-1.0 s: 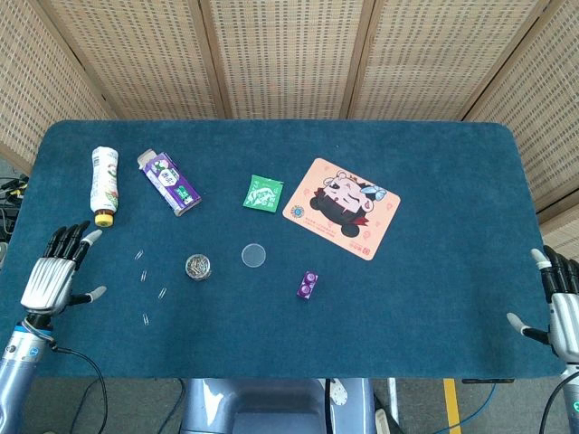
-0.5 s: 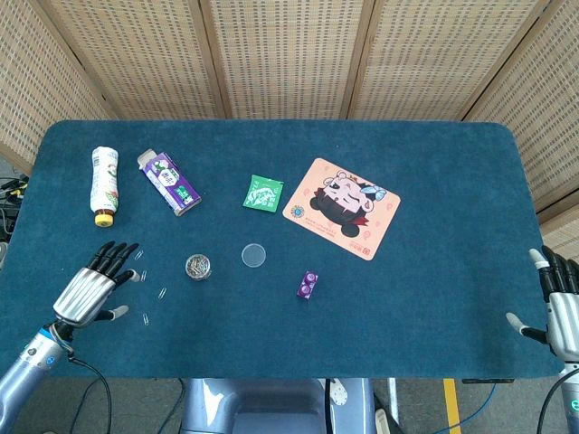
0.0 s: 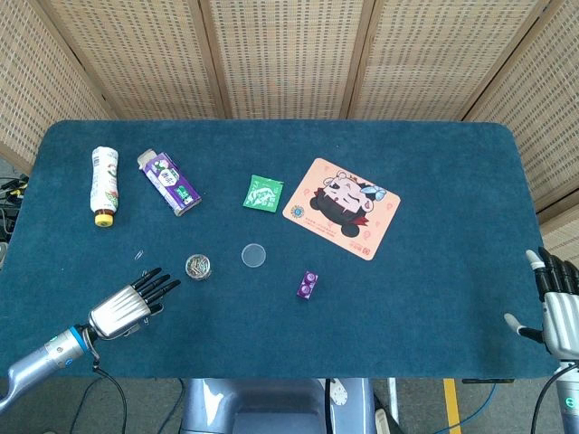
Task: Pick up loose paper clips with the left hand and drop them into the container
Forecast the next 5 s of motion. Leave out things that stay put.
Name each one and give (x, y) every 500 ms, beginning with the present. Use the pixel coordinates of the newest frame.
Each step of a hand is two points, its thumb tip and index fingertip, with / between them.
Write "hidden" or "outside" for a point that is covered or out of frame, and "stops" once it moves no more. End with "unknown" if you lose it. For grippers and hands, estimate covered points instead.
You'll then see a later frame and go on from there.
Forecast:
left robot hand: (144, 324)/(158, 311) (146, 322)/(156, 314) (147, 322)/(155, 316) (148, 322)/(154, 318) (150, 314)/(155, 310) (161, 282)/(165, 278) (182, 262)/(185, 258) (186, 264)/(192, 254) (180, 265)/(194, 241) (144, 281)/(155, 264) (150, 295)/(159, 282)

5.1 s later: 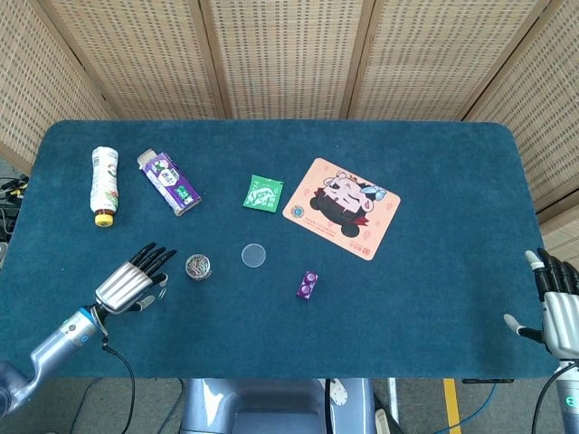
silver paper clip: (162, 293) (162, 293) (162, 293) (177, 297) (176, 296) (176, 296) (176, 296) (177, 296) (176, 291) (176, 280) (194, 260)
left robot hand: (154, 297)/(163, 285) (155, 296)/(164, 284) (161, 295)/(169, 286) (177, 299)/(187, 288) (173, 300)/(179, 290) (172, 299)/(178, 290) (173, 299)/(177, 292) (174, 297)/(177, 292) (173, 291)/(176, 287) (172, 280)/(175, 276) (186, 263)/(189, 259)

